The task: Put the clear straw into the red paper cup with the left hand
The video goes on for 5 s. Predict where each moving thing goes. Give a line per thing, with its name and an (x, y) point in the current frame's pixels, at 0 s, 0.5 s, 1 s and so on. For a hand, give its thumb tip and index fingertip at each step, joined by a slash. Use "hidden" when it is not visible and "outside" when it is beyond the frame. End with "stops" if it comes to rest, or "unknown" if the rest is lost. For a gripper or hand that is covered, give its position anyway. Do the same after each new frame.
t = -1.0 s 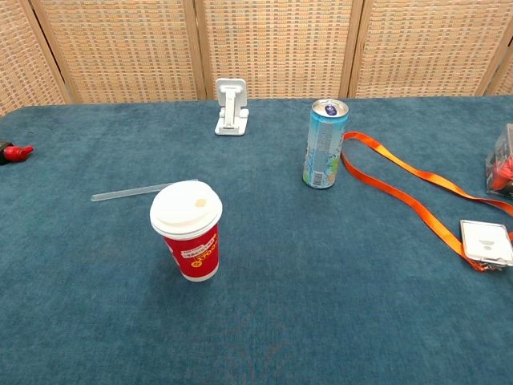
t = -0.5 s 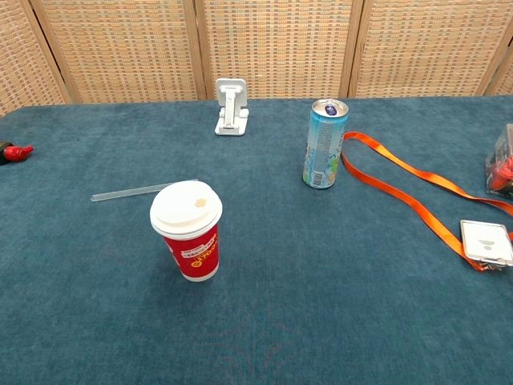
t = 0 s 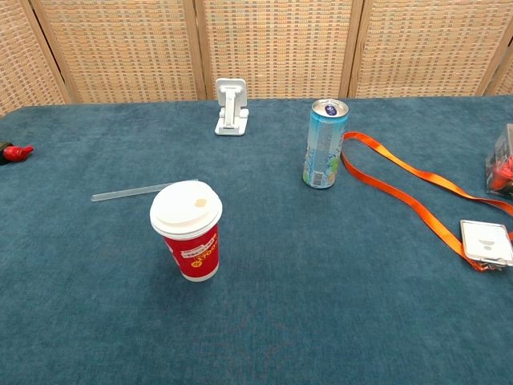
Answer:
clear plastic straw: (145, 190) (145, 190) (145, 190) (145, 190) (145, 190) (145, 190) (145, 190) (145, 190) (147, 186) (167, 152) (204, 83)
five-fingered robot hand: outside outside (51, 163)/(75, 126) (104, 172)/(114, 152) (127, 180)/(130, 168) (131, 187)/(133, 177) (135, 192)/(136, 183) (146, 193)/(146, 185) (152, 191)/(152, 184) (168, 155)/(169, 150) (204, 87)/(209, 82)

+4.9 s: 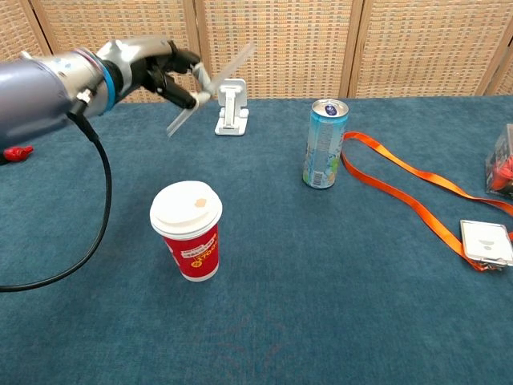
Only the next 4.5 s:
clear plastic straw: (209, 91) (185, 53) (162, 72) (169, 101) (187, 113) (191, 137) (195, 178) (200, 213) stops
five-fingered robot hand: (208, 95)/(212, 90) (189, 54)/(197, 50) (166, 77)/(176, 73) (174, 116)/(183, 111) (191, 131)/(200, 126) (195, 148)/(204, 143) (190, 169)/(198, 136) (157, 169)/(164, 86) (119, 152)/(123, 55) outside

